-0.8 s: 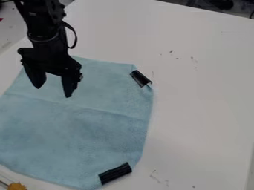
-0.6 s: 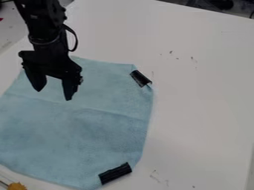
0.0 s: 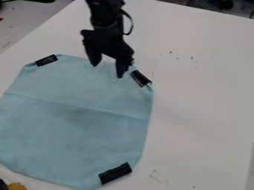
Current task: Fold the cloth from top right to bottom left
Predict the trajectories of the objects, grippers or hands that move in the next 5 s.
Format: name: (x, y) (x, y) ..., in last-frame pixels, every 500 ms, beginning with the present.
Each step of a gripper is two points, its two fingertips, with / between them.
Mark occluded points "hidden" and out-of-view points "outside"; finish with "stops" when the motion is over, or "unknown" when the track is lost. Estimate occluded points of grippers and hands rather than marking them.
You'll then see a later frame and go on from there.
light blue cloth with black taped corners: (74, 120) (74, 120) (74, 120) (74, 120) (74, 120) (74, 119) (71, 116) (61, 120) (54, 120) (52, 120) (52, 120)
black robot gripper: (94, 66)/(119, 78) (123, 74)/(148, 85) (131, 75)/(154, 85) (132, 73)/(154, 82) (135, 75)/(148, 81) (137, 76)/(141, 78) (123, 58)/(126, 59) (74, 77)/(78, 78) (46, 94)/(50, 94) (23, 98)/(34, 98) (0, 91)/(26, 98)

